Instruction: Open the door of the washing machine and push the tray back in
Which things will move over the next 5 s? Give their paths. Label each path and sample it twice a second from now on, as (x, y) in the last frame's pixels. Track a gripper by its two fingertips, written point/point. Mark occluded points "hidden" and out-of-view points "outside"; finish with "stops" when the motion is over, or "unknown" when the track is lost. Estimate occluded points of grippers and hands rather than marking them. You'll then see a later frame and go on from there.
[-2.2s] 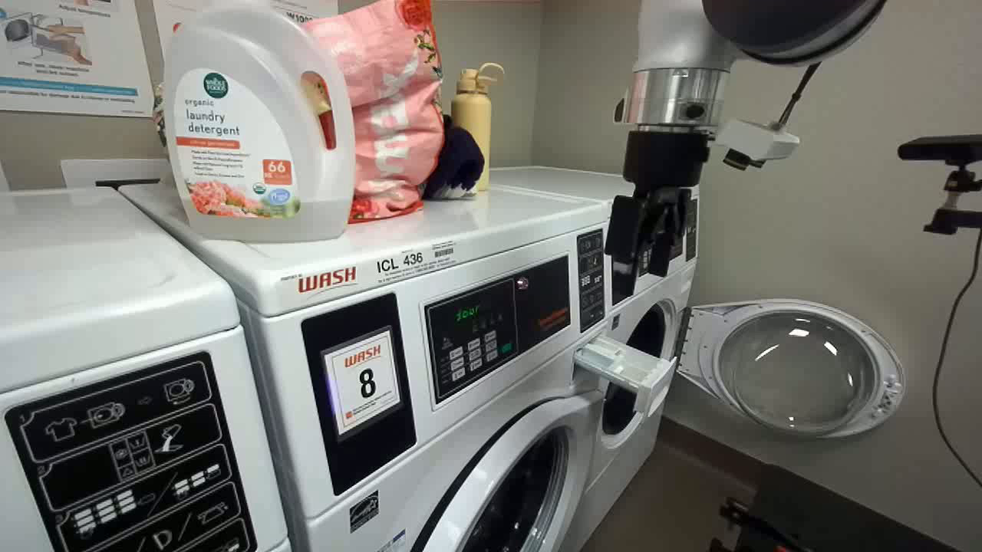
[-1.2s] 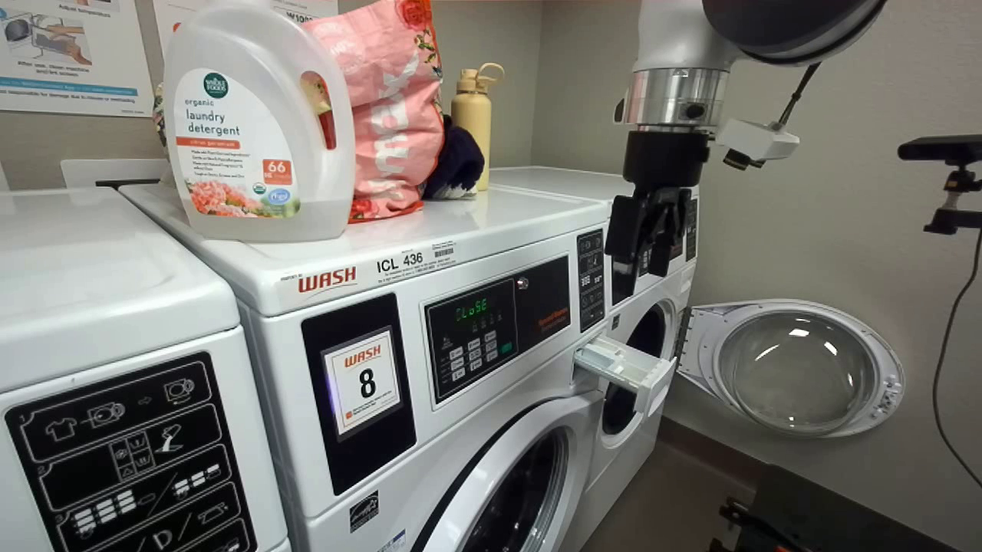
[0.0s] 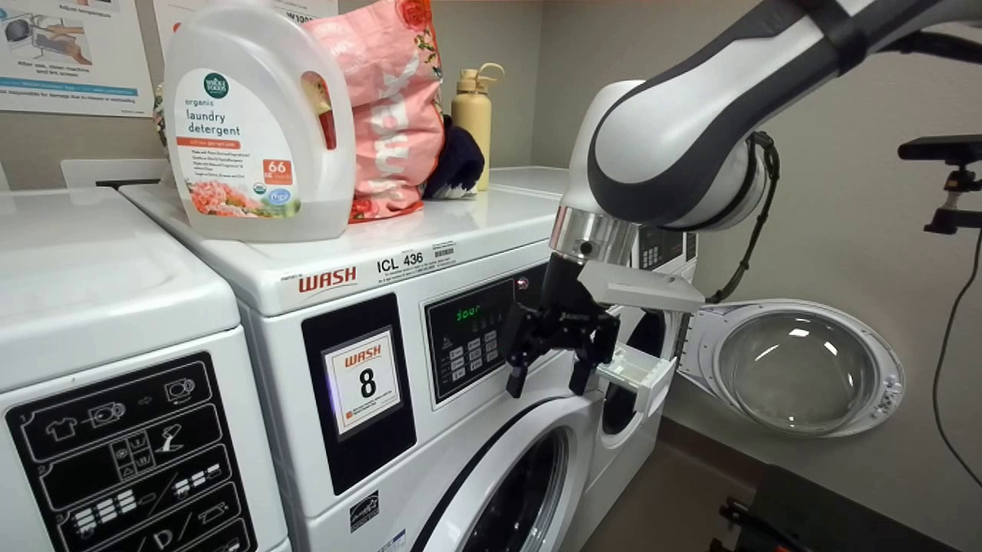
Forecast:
round washing machine door: (522, 498) (522, 498) (522, 498) (522, 498) (522, 498) (527, 500) (532, 502) (542, 505) (563, 509) (581, 512) (583, 512)
gripper: (572, 388)/(516, 390) (548, 441)/(486, 428) (530, 470)/(468, 452) (514, 491)/(455, 470) (520, 515)/(463, 492) (520, 520)/(464, 495) (525, 529)/(468, 503) outside/(496, 538) outside outside outside/(591, 548)

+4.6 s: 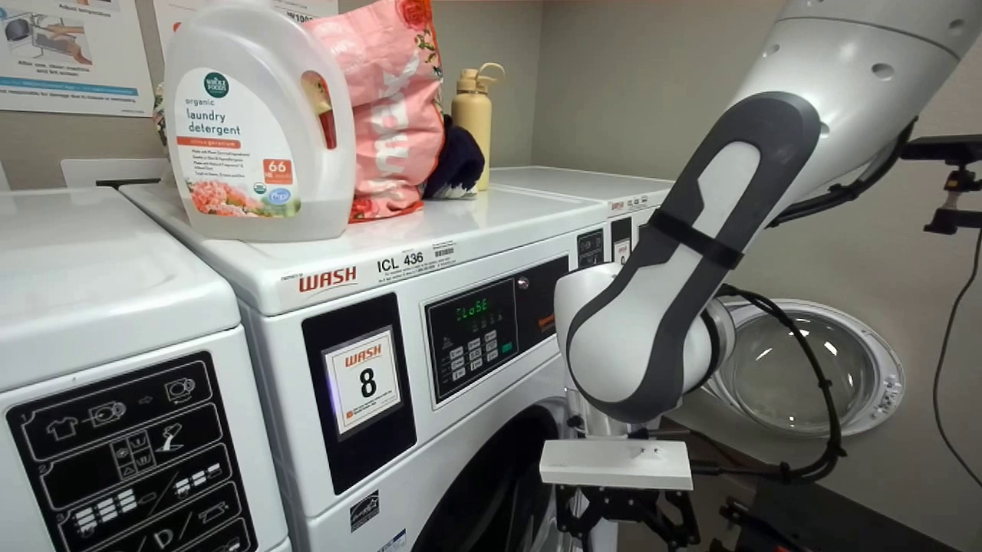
gripper: outside (664, 545)/(586, 535) (659, 447)/(591, 430) (685, 389)/(624, 369) (686, 391)/(624, 371) (721, 388)/(663, 368) (749, 396)/(696, 375) (743, 409)/(695, 389) (718, 415)/(675, 394) (712, 416)/(672, 393) (710, 418)/(670, 392)

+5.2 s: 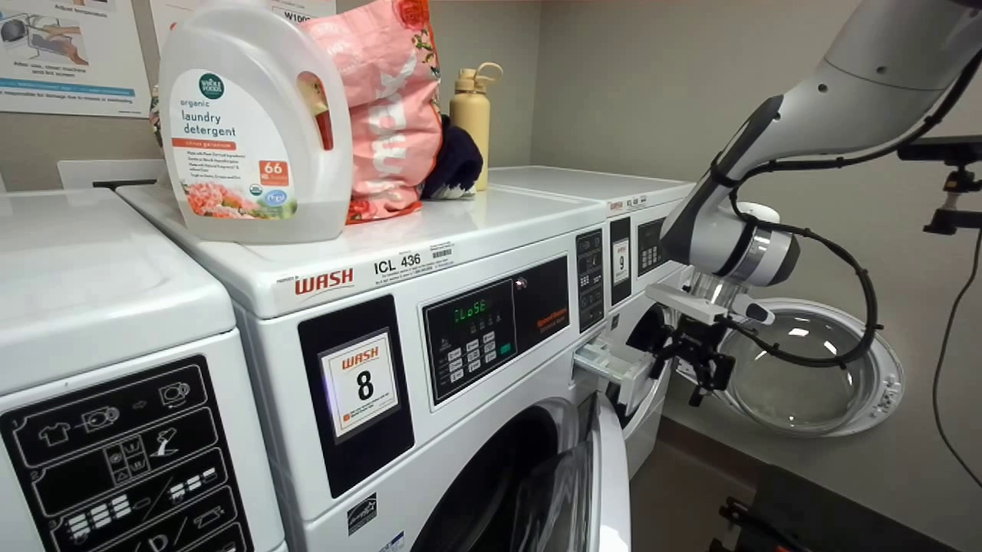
white detergent tray: (612, 368) (607, 367) (603, 366) (598, 365) (598, 365) (598, 365) (594, 364) (587, 361) stops
gripper: (693, 405)/(656, 379) (646, 373)/(614, 347) (647, 375)/(615, 350) (663, 371)/(631, 346) (673, 384)/(638, 360) (666, 399)/(632, 375) (651, 394)/(621, 370) (628, 392)/(602, 367) (619, 392)/(594, 366) (648, 401)/(619, 377) (703, 409)/(659, 385)

